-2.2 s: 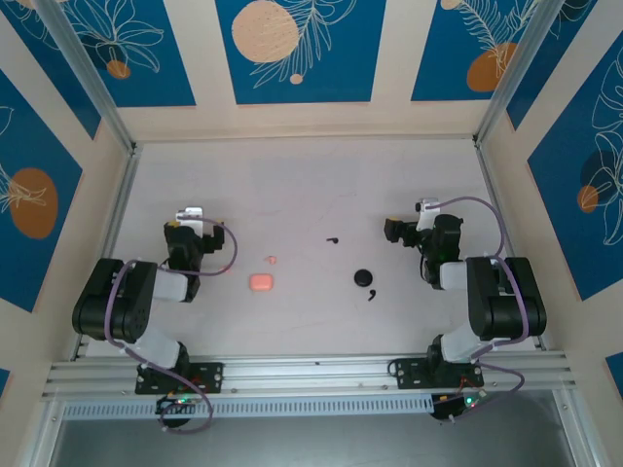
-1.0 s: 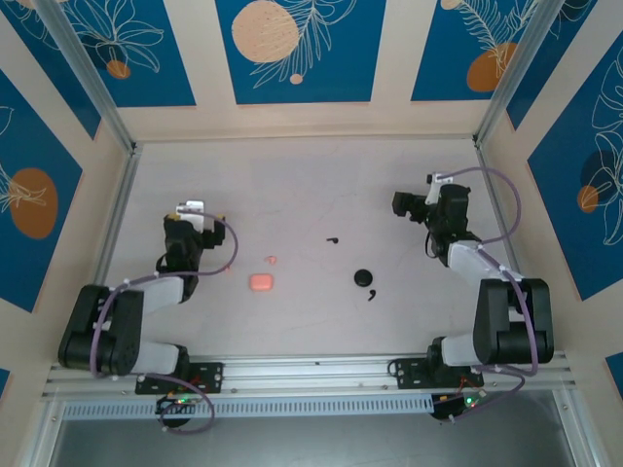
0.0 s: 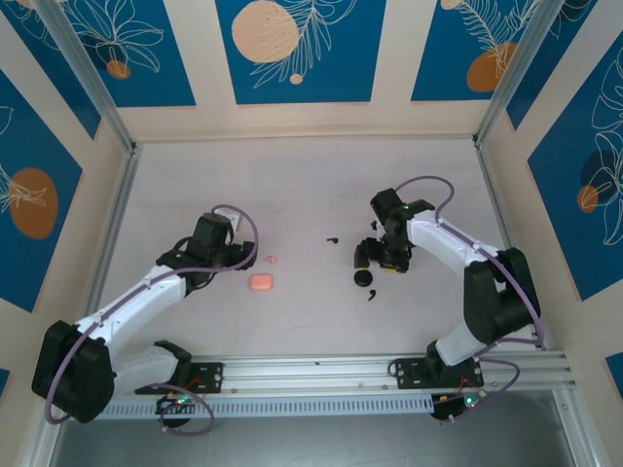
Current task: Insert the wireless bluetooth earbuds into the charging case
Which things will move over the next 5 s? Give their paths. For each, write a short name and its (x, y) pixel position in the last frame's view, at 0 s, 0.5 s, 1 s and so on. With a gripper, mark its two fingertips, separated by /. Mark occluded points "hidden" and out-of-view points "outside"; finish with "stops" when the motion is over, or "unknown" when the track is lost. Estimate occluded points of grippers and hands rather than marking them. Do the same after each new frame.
black round charging case: (363, 278) (363, 278) (363, 278) (359, 271) (353, 259) (321, 241) (316, 241) (311, 241) (308, 242) (304, 247) (304, 261)
robot's left gripper: (222, 242)/(251, 248) (225, 241)/(254, 247) (223, 241)/(252, 246) (222, 241)/(252, 246) (244, 237)/(265, 245) (288, 242)/(301, 259) (305, 243)/(316, 261) (301, 237)/(313, 251) (305, 242)/(309, 247) (301, 248)/(304, 252) (302, 265)/(303, 271)
robot's right gripper: (361, 267)/(386, 270) (352, 270)/(376, 271) (352, 277)/(373, 278) (356, 279)/(374, 279) (346, 257)/(360, 257) (315, 241)/(325, 240) (307, 240)/(314, 239) (305, 243)/(313, 242) (302, 241)/(310, 240) (319, 243)/(330, 230) (329, 272)/(328, 248)

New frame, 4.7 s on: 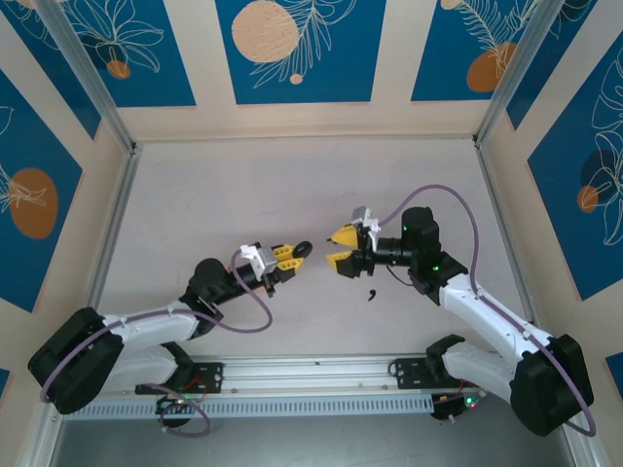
black round charging case: (302, 250) (306, 269) (305, 270) (305, 269) (305, 268) (302, 272) (298, 276) stops
robot's left gripper: (298, 251)/(301, 256) (302, 269)/(303, 275) (301, 271)/(302, 276) (300, 271)/(302, 278) (292, 259)/(298, 284) (289, 269)/(293, 291) (294, 273)/(296, 288) (295, 278)/(296, 284) (299, 277)/(300, 284) (299, 276)/(300, 283) (298, 271)/(301, 289)
robot's right gripper: (326, 257)/(332, 239) (326, 273)/(323, 250) (316, 278)/(311, 260) (311, 274)/(308, 268) (315, 268)/(314, 262) (308, 279)/(306, 273) (303, 283)/(301, 277) (313, 283)/(310, 265) (318, 284)/(314, 264) (308, 286)/(304, 272) (306, 281)/(305, 275)

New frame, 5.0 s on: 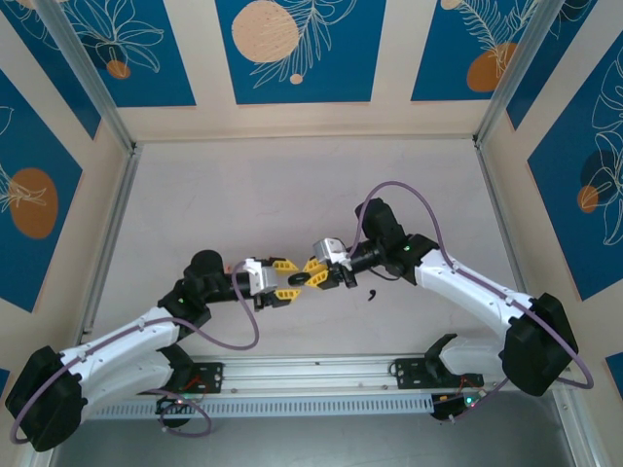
black round charging case: (299, 279) (303, 277) (300, 280) (299, 281) (299, 281) (300, 278) (301, 274) (302, 270) (300, 265) (295, 260) (289, 259)
robot's left gripper: (298, 271)/(301, 289) (296, 276)/(298, 295) (297, 275)/(300, 293) (298, 276)/(300, 291) (299, 279)/(300, 287) (299, 280)/(300, 287) (298, 276)/(299, 283) (301, 276)/(302, 281) (302, 267)/(304, 272) (294, 262)/(297, 267) (288, 262)/(291, 267)
robot's right gripper: (306, 281)/(305, 275) (310, 280)/(309, 275) (308, 283)/(306, 278) (307, 283)/(305, 278) (306, 284)/(304, 277) (304, 284)/(300, 269) (306, 266)/(304, 252) (313, 253)/(312, 239) (326, 218)/(335, 214) (322, 227)/(332, 226) (313, 231)/(323, 229)

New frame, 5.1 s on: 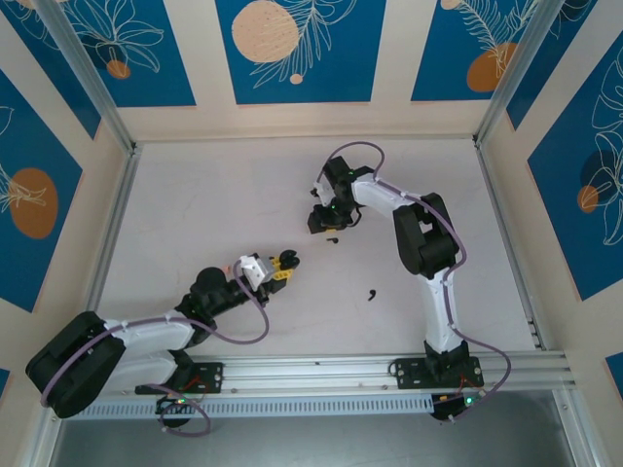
black earbud: (333, 240) (336, 244) (338, 247) (338, 247) (338, 247) (338, 254) stops
robot's right gripper: (313, 233)/(323, 231) (317, 245)/(326, 243) (321, 244)/(333, 240) (323, 243)/(335, 239) (324, 244)/(335, 241) (321, 255)/(330, 251) (324, 253)/(333, 249) (335, 247)/(349, 244) (333, 252)/(346, 251) (332, 252)/(342, 251) (332, 255)/(341, 254)

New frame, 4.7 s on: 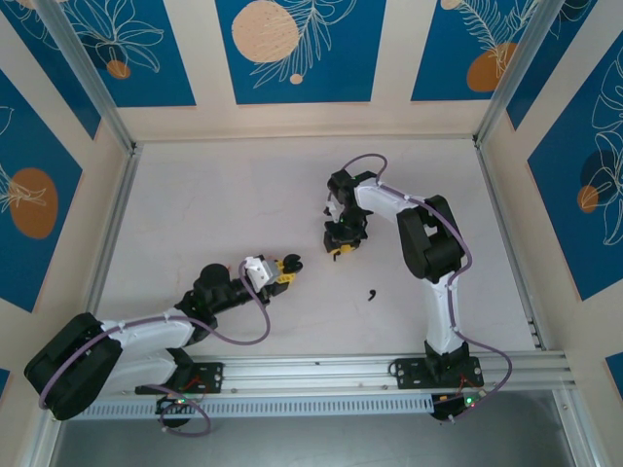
black round charging case: (292, 264) (294, 265) (297, 268) (309, 266) (317, 259) (320, 252) (322, 246) stops
black earbud: (336, 256) (337, 256) (337, 258) (335, 261) (333, 257) (331, 250) (327, 247) stops
robot's left gripper: (290, 267)/(293, 272) (291, 267)/(293, 272) (295, 273)/(297, 278) (307, 274)/(309, 279) (316, 263)/(319, 267) (320, 254)/(323, 258) (322, 251)/(325, 255) stops
robot's right gripper: (331, 253)/(341, 252) (333, 255)/(341, 253) (334, 255)/(340, 254) (332, 259)/(338, 258) (333, 249)/(338, 249) (332, 244)/(337, 242) (330, 239)/(334, 237) (325, 241)/(330, 239) stops

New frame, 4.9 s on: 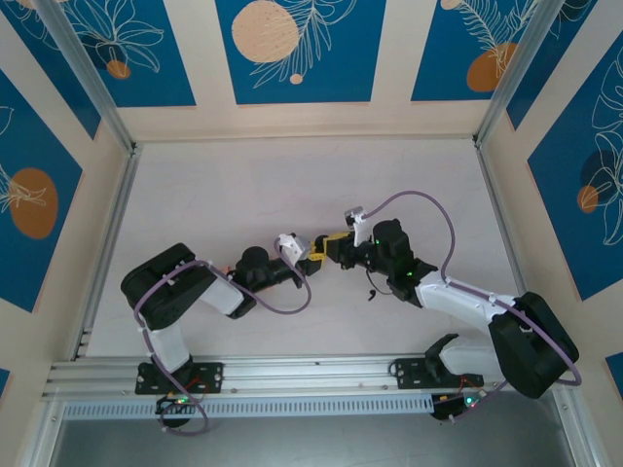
robot's right gripper: (324, 242)/(328, 239) (325, 244)/(330, 241) (325, 247)/(330, 244) (320, 252)/(328, 246) (317, 254)/(328, 244) (318, 250)/(330, 238) (327, 239)/(337, 230) (344, 234)/(348, 233) (336, 240)/(338, 239) (332, 243)/(333, 243) (327, 246)/(327, 246)

